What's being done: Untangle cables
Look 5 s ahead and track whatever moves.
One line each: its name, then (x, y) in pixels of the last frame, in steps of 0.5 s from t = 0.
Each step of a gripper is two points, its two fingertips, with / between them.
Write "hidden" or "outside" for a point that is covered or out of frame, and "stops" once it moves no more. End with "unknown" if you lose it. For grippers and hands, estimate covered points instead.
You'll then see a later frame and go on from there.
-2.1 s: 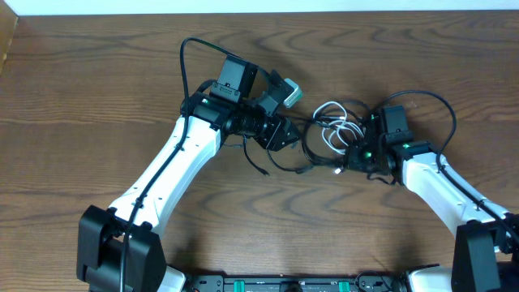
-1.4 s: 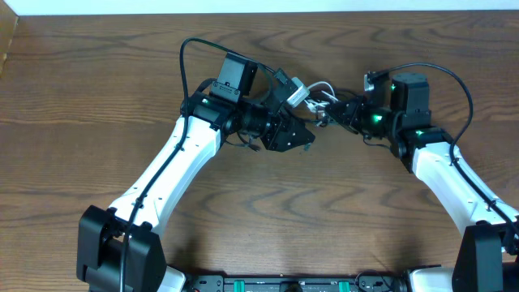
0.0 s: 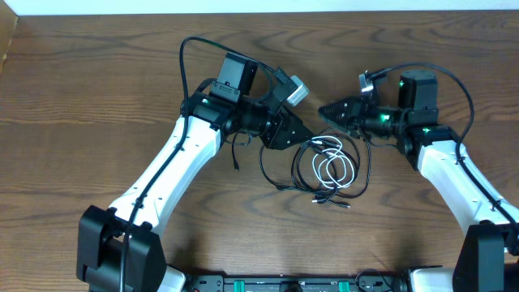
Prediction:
black cable: (316, 165) (315, 164) (315, 164) (311, 162) (305, 154) (296, 130) (295, 121) (297, 119) (296, 117) (299, 121) (302, 119)
white cable: (332, 164) (332, 164) (332, 164) (328, 160) (320, 147) (313, 118) (309, 103) (308, 100) (312, 97) (311, 102) (315, 100)
robot's left gripper: (304, 125)/(313, 136) (281, 130)/(293, 140) (279, 129)/(291, 139) (279, 129)/(291, 139) (278, 128)/(290, 138) (286, 129)/(297, 140) (302, 122)/(310, 133) (307, 123)/(314, 133) (287, 119)/(298, 126) (303, 129)/(304, 130) (313, 126)/(314, 127)
robot's right gripper: (320, 112)/(324, 117) (324, 164)/(332, 171) (318, 197)/(336, 198) (325, 190)/(341, 192) (319, 179)/(319, 179) (327, 126)/(327, 126) (320, 107)/(320, 107) (319, 104)/(319, 104) (320, 103)/(320, 103) (327, 102)/(327, 102) (332, 102)/(332, 102)

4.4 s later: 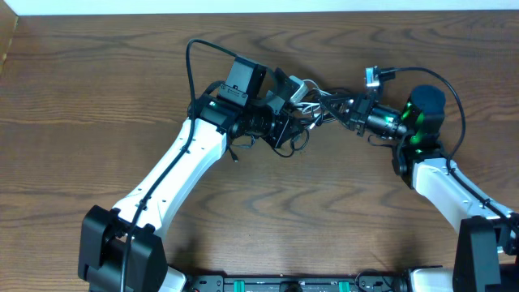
black cable: (298, 121) (301, 119) (304, 118) (304, 117) (302, 119) (302, 121) (298, 131) (311, 167) (315, 172) stops
white cable: (310, 102) (314, 101) (319, 99) (319, 98) (315, 100) (315, 107) (314, 115) (327, 147) (331, 154) stops
robot's left gripper: (301, 128)/(303, 129) (311, 127)/(312, 128) (315, 127)/(316, 128) (319, 131)/(320, 132) (319, 131)/(320, 132) (320, 131)/(321, 132) (323, 132)/(324, 133) (322, 129)/(323, 130) (316, 138)/(317, 139) (305, 131)/(322, 150) (301, 128)/(320, 149)
robot's right gripper: (323, 101)/(323, 101) (333, 101)/(333, 101) (332, 98)/(332, 98) (331, 97)/(331, 97) (325, 99)/(325, 99) (323, 103)/(323, 103) (316, 106)/(316, 107) (312, 113)/(312, 114) (321, 122)/(322, 124) (337, 133)/(338, 138) (342, 154)/(347, 157)

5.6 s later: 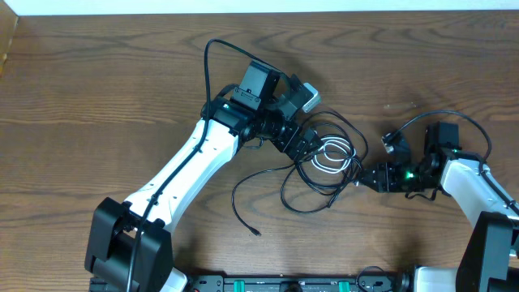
robot's right gripper: (360, 178)/(370, 179) (362, 177)/(375, 177) (351, 177)/(364, 174) (352, 181)/(368, 179) (354, 180)/(369, 177) (357, 183)/(372, 180) (352, 177)/(372, 172) (346, 177)/(363, 172) (351, 172)/(353, 172) (368, 168)/(371, 168) (355, 168)/(392, 166)

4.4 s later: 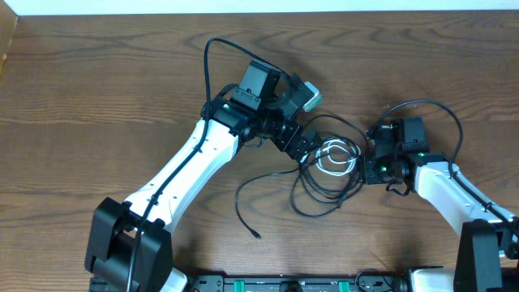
black cable: (321, 171) (318, 170) (315, 169) (313, 168) (315, 168) (315, 168) (314, 166) (312, 164) (312, 162) (315, 161) (318, 162)
white cable: (335, 157) (332, 154) (329, 152) (327, 151) (327, 151) (327, 151) (326, 148) (323, 145) (322, 140) (323, 138) (326, 142)
robot's right gripper: (362, 169)/(364, 169) (359, 167)/(392, 167) (347, 169)/(385, 167) (357, 151)/(397, 152) (359, 163)/(398, 163) (357, 168)/(395, 167) (355, 163)/(392, 162) (352, 155)/(388, 154) (352, 149)/(389, 148) (356, 139)/(395, 139) (361, 147)/(400, 146)

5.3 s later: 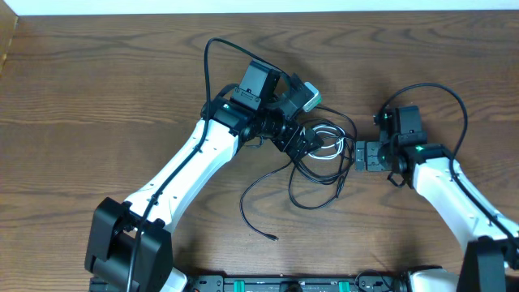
robot's right gripper: (357, 154)/(395, 153) (355, 152)/(393, 152) (358, 151)/(396, 151) (354, 147)/(390, 147) (346, 154)/(381, 154) (345, 143)/(381, 142) (318, 147)/(345, 144) (315, 148)/(340, 146) (320, 145)/(334, 144) (313, 148)/(344, 147) (325, 142)/(338, 141)

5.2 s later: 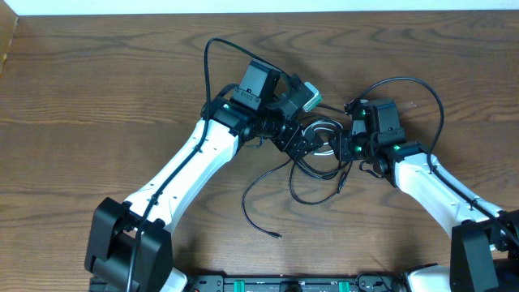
white cable: (324, 138) (323, 137) (322, 136) (322, 136) (322, 136) (322, 136) (323, 135) (324, 132) (324, 124) (325, 121) (332, 130)
robot's right gripper: (330, 140)/(342, 140) (330, 143)/(341, 143) (328, 139)/(338, 139) (329, 140)/(336, 140) (331, 137)/(335, 137) (328, 140)/(334, 140) (328, 142)/(328, 142) (334, 129)/(334, 129) (330, 122)/(330, 122) (338, 118)/(338, 118) (349, 131)/(349, 131)

